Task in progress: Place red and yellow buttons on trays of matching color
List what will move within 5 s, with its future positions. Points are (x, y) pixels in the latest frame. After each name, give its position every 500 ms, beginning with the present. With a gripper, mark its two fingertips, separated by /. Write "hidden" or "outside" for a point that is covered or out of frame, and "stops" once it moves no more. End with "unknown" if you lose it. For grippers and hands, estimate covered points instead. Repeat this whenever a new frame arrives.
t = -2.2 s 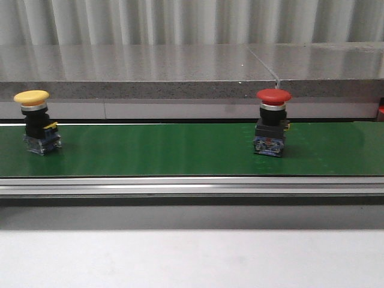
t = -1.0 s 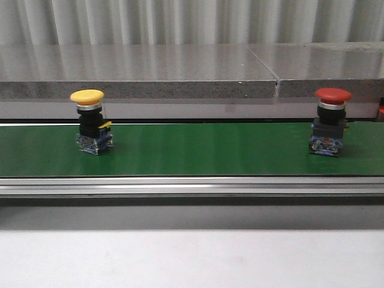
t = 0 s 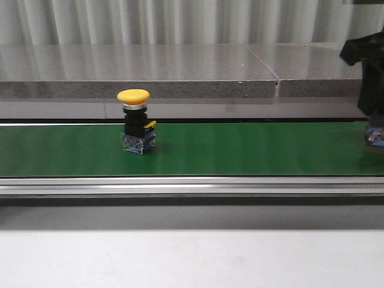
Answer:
yellow push button: (137, 121) (160, 121) (184, 121) (208, 121) (230, 121) (250, 121) (273, 120) (297, 120) (323, 119) (349, 119) (363, 120)
robot's right gripper: (367, 106)/outside outside outside outside outside outside outside outside (375, 92)/outside (337, 122)/(376, 117) (344, 121)/(364, 119)

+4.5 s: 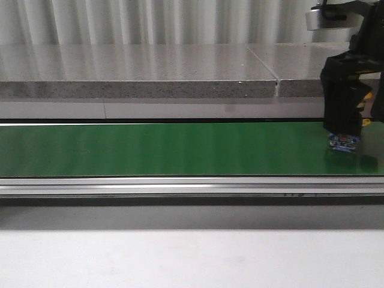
yellow push button: (349, 119) (363, 120) (382, 88) hidden hidden hidden hidden hidden hidden hidden hidden
robot's right gripper: (337, 122)/(376, 117) (344, 121)/(364, 119) (365, 86)/outside outside outside outside outside outside outside outside outside

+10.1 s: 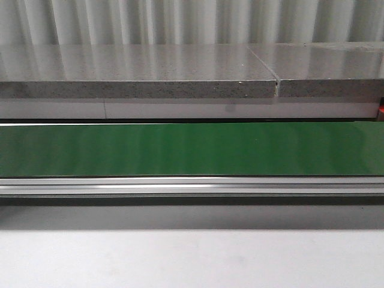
red push button: hidden hidden hidden hidden hidden hidden (0, 132) (5, 124) (24, 124) (48, 124) (72, 123)

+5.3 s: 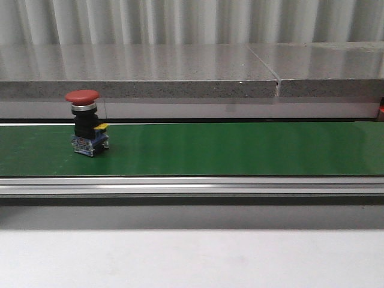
red push button: (87, 123) (113, 123) (136, 122) (158, 122) (180, 122) (202, 122) (226, 122) (249, 122) (273, 122) (297, 121) (321, 121)
yellow push button: hidden hidden hidden hidden hidden hidden (0, 132) (7, 126) (25, 124) (48, 124) (71, 124)

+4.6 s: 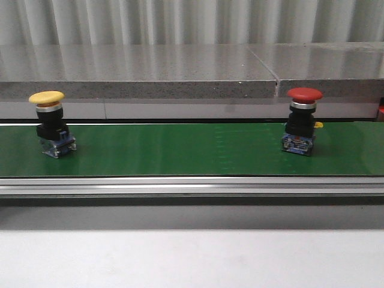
red push button: (302, 121) (326, 121) (350, 121) (374, 121) (383, 99) hidden hidden hidden hidden hidden hidden
yellow push button: (52, 124) (75, 124) (99, 124) (123, 124) (147, 123) (170, 123) (193, 123) (218, 123) (243, 122) (269, 122) (290, 122)
robot's right gripper: outside outside outside (361, 111)/outside (378, 87)/outside outside outside outside outside outside outside

